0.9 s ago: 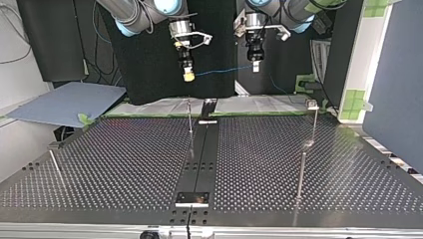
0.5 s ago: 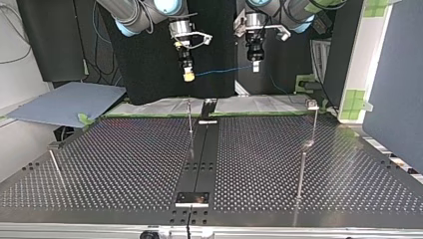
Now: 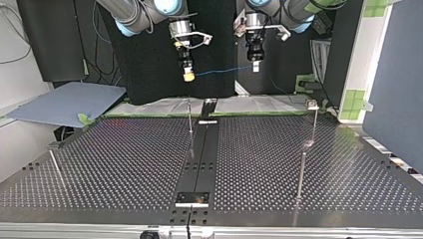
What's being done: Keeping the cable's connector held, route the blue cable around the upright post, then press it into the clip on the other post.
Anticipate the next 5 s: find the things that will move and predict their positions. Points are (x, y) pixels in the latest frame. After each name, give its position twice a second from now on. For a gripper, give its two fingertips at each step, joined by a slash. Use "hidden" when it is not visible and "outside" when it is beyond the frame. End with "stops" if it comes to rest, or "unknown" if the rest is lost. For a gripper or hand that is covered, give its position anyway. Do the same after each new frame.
left gripper: (190, 81)/(190, 78) (190, 81)/(190, 78) (190, 81)/(190, 78) (190, 81)/(190, 78) (190, 81)/(190, 78) (190, 81)/(190, 78) (190, 81)/(190, 78) (190, 81)/(190, 78) (189, 79)/(189, 76) (185, 72)/(186, 69) (185, 72)/(186, 69)

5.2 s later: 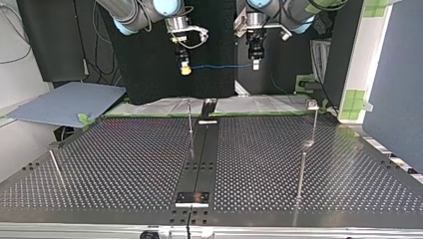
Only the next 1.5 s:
blue cable with connector: (237, 67) (243, 73) (249, 89) (255, 106)
left gripper: (186, 74)/(186, 71) (190, 87)/(191, 84) (193, 101)/(193, 98) (196, 116)/(196, 112)
right gripper: (256, 69)/(256, 67) (266, 75)/(265, 73) (277, 93)/(276, 90) (288, 110)/(287, 107)

